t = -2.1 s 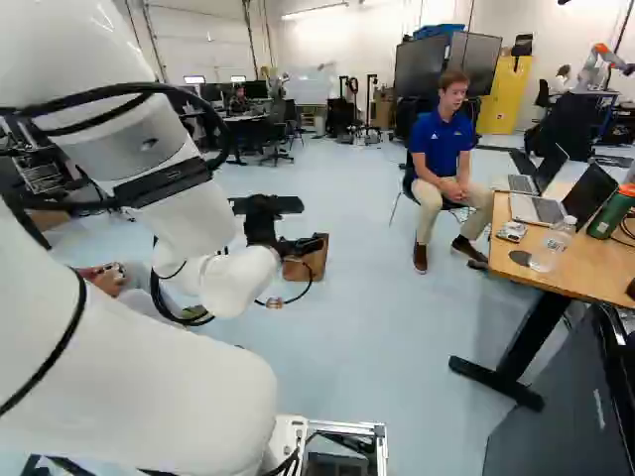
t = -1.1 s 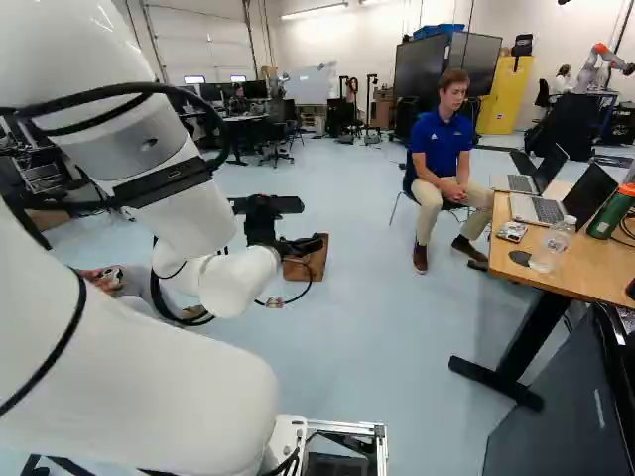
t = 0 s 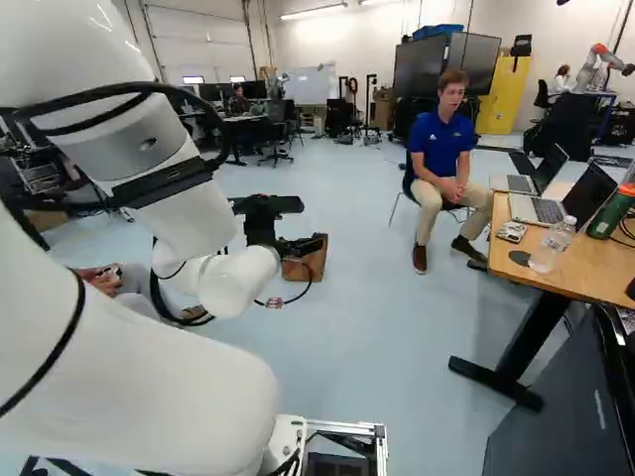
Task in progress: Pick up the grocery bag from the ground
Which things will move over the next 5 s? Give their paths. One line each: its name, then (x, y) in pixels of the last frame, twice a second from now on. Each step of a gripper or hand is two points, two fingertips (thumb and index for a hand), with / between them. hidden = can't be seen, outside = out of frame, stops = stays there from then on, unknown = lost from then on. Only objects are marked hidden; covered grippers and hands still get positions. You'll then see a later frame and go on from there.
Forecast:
brown paper grocery bag: (304, 258) (304, 264) (303, 285) (298, 313) (286, 348) (284, 356) stops
human hand on the left: (459, 191)/(460, 198) (463, 194)/(464, 202) (481, 205)/(482, 214) (501, 220)/(501, 231) (517, 239)/(518, 251) stops
human hand on the right: (461, 190)/(458, 198) (465, 193)/(462, 202) (483, 204)/(478, 215) (502, 219)/(497, 232) (518, 238)/(513, 252) stops
robot's right gripper: (274, 235)/(318, 236) (274, 235)/(318, 236) (274, 235)/(318, 236) (274, 235)/(318, 236) (274, 235)/(318, 236) (278, 229)/(320, 229) (277, 226)/(316, 226) (274, 256)/(311, 255) (274, 275)/(310, 274) (277, 293)/(310, 281) (283, 311)/(307, 287)

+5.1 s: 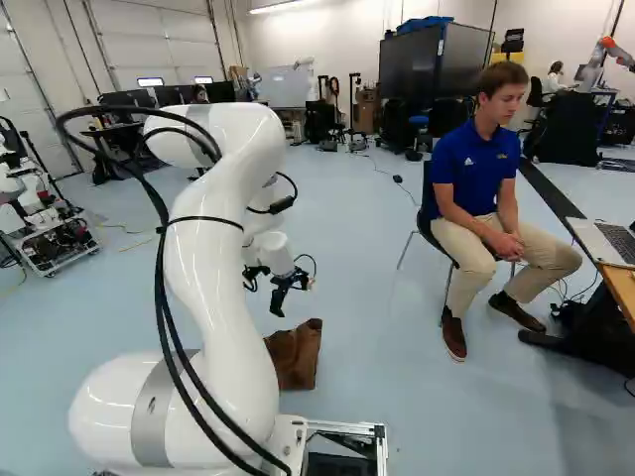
brown paper grocery bag: (284, 357) (284, 357) (284, 357) (284, 357) (286, 355) (286, 348) (286, 342) (284, 333) (281, 322) (278, 310) (274, 296)
robot's right gripper: (285, 314)/(306, 289) (289, 327)/(305, 300) (291, 337)/(307, 311) (293, 347)/(308, 322) (296, 349)/(307, 330) (301, 340)/(303, 339) (300, 331)/(301, 329) (298, 321)/(299, 319) (296, 309)/(298, 308) (295, 297)/(296, 296) (293, 284)/(294, 282)

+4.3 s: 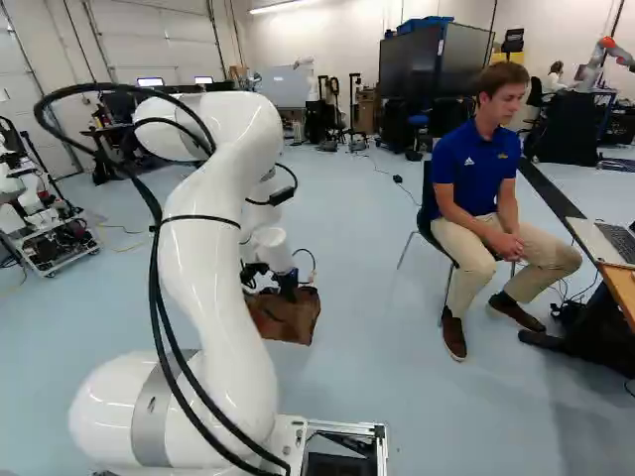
brown paper grocery bag: (280, 315) (276, 301) (272, 288) (268, 274) (267, 269) (267, 265) (266, 261) (270, 256) (275, 249) (278, 238) (277, 230)
robot's right gripper: (295, 302)/(296, 301) (293, 290)/(294, 288) (291, 276)/(292, 274) (289, 261)/(290, 259) (287, 251)/(288, 249) (288, 250)/(289, 248) (289, 248)/(290, 246) (291, 245)/(292, 243) (293, 241)/(295, 240) (295, 238)/(297, 237) (296, 235)/(299, 235)

